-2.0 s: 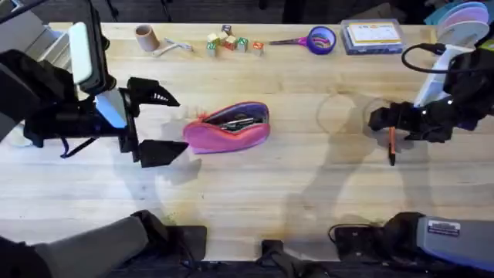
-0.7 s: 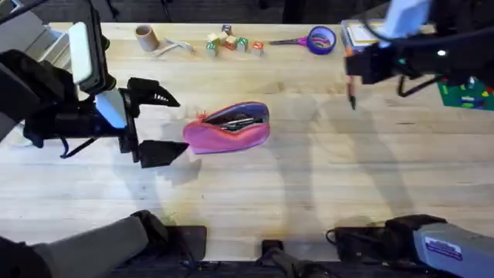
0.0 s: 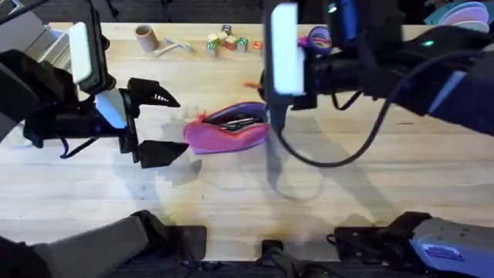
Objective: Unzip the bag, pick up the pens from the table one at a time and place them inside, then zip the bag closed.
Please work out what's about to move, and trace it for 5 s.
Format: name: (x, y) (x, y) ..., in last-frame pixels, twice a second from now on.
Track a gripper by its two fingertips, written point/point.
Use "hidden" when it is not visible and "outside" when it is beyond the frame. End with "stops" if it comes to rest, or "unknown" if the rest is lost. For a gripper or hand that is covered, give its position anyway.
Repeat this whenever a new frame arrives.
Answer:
orange and black pen: (272, 90) (244, 110) hidden hidden hidden hidden hidden (228, 121) stops
robot's left gripper: (179, 105)/(189, 141) (179, 105)/(189, 141) (179, 105)/(189, 141) (179, 105)/(189, 141) (179, 105)/(189, 141) (178, 104)/(188, 140) (158, 102)/(171, 138) (156, 102)/(169, 136) (171, 105)/(181, 138) stops
robot's right gripper: (258, 87)/(258, 87) (239, 114)/(239, 114) (233, 118)/(233, 118) (214, 125)/(213, 125) (216, 140)/(205, 104) (213, 134)/(206, 93) (209, 103)/(227, 61) (225, 114)/(251, 80) (234, 125)/(259, 92) (232, 122)/(259, 91) (215, 99)/(249, 74)

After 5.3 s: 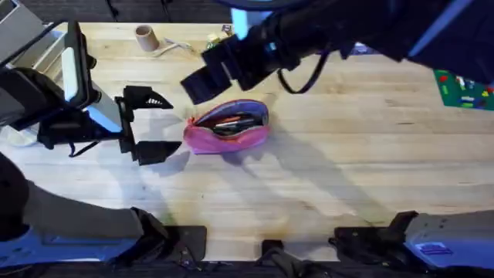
robot's left gripper: (172, 106)/(181, 139) (172, 106)/(181, 139) (172, 106)/(181, 139) (172, 106)/(181, 139) (172, 106)/(181, 139) (172, 106)/(181, 139) (172, 107)/(181, 139) (175, 109)/(184, 141) (191, 113)/(197, 145) (199, 118)/(201, 135) (200, 124)/(200, 124)
robot's right gripper: (196, 87)/(233, 66) (181, 113)/(218, 88) (166, 116)/(201, 97) (171, 129)/(202, 112) (182, 122)/(190, 117) (186, 115)/(186, 115) (185, 109)/(185, 109) (184, 108)/(184, 108) (184, 108)/(184, 108) (184, 108)/(184, 108) (189, 107)/(189, 107)

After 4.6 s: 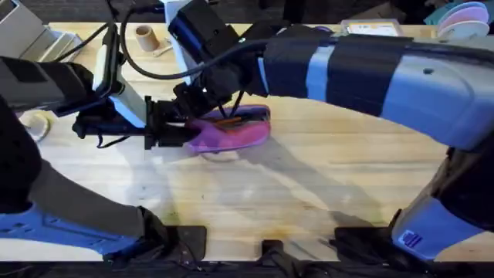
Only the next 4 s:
robot's left gripper: (200, 122)/(200, 128) (200, 124)/(200, 124) (201, 123)/(201, 123) (202, 122)/(202, 122) (202, 122)/(202, 122) (201, 124)/(201, 124) (201, 123)/(201, 124) (197, 107)/(202, 139) (170, 67)/(182, 108)
robot's right gripper: (184, 108)/(184, 108) (197, 106)/(197, 106) (238, 97)/(238, 97) (271, 84)/(271, 84) (277, 83)/(277, 83) (299, 86)/(299, 86) (296, 68)/(332, 70) (303, 68)/(342, 66) (327, 52)/(372, 49)

